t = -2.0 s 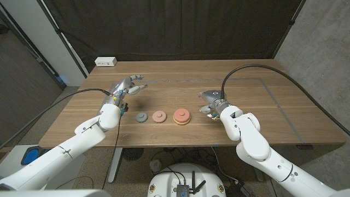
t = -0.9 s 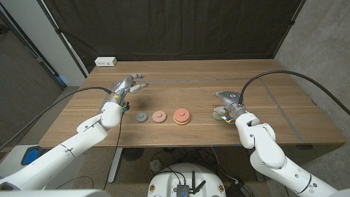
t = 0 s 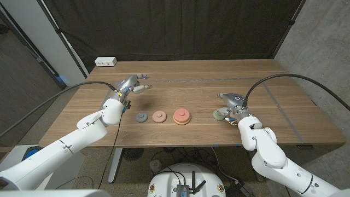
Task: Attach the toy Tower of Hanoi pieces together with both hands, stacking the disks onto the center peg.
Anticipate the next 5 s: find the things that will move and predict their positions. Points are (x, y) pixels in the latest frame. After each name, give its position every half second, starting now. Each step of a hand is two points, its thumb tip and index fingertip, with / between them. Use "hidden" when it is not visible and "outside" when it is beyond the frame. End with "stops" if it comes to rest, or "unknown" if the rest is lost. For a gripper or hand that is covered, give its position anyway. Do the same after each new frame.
left robot hand: (151, 86)/(148, 77) (154, 89)/(152, 79) (154, 92)/(155, 81) (153, 96)/(156, 85) (154, 98)/(157, 88) (154, 103)/(158, 92) (155, 107)/(159, 96) (156, 111)/(160, 100) (155, 115)/(161, 104) (155, 118)/(161, 105) (155, 121)/(162, 106)

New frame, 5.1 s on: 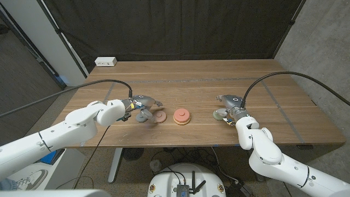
robot's left hand: (159, 114) (160, 115) (160, 116) (161, 117) (160, 119) (160, 121) (160, 120) (161, 119) (161, 116) (161, 113) (162, 110)

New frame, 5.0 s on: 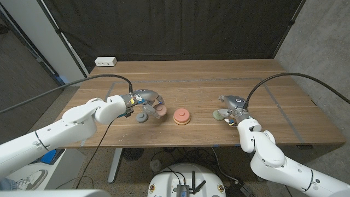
light pink disk: (160, 110) (162, 108) (167, 107) (172, 108) (176, 109) (179, 110) (182, 112) stops
left robot hand: (159, 118)/(163, 104) (162, 115)/(165, 102) (166, 115)/(170, 101) (171, 115)/(176, 101) (174, 116)/(179, 102) (177, 117)/(182, 104) (180, 118)/(185, 106) stops
right robot hand: (218, 112)/(219, 99) (219, 112)/(220, 99) (220, 112)/(222, 99) (221, 112)/(223, 99) (222, 112)/(224, 99) stops

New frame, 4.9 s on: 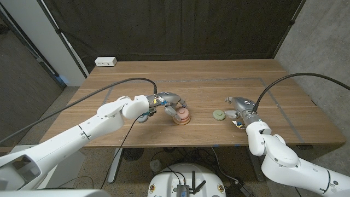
left robot hand: (180, 120)/(186, 107) (179, 119)/(187, 107) (178, 118)/(187, 104) (178, 118)/(186, 102) (175, 116)/(183, 101) (173, 115)/(178, 100) (170, 113)/(173, 98) (167, 111)/(168, 97) (163, 109)/(163, 95) (158, 109)/(157, 96) (153, 109)/(151, 97)

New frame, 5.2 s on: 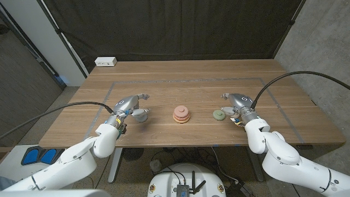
right robot hand: (221, 108)/(221, 96) (221, 110)/(222, 97) (219, 112)/(220, 98) (218, 114)/(220, 100) (217, 116)/(219, 102) (216, 117)/(218, 103) (216, 119)/(218, 105) (216, 120)/(219, 106) stops

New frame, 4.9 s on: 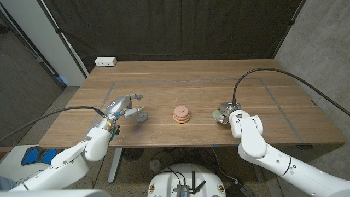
green disk: (218, 115) (218, 115) (218, 115) (217, 114) (217, 112) (216, 109) (215, 107) (214, 106) (209, 105) (204, 103) (200, 103)
right robot hand: (216, 121)/(219, 109) (216, 121)/(219, 108) (216, 120)/(218, 108) (215, 119)/(217, 107) (214, 117)/(217, 105) (214, 115)/(216, 103) (213, 113)/(215, 101) (212, 112)/(214, 99) (208, 111)/(210, 98) (203, 109)/(204, 97) (200, 108)/(199, 96)

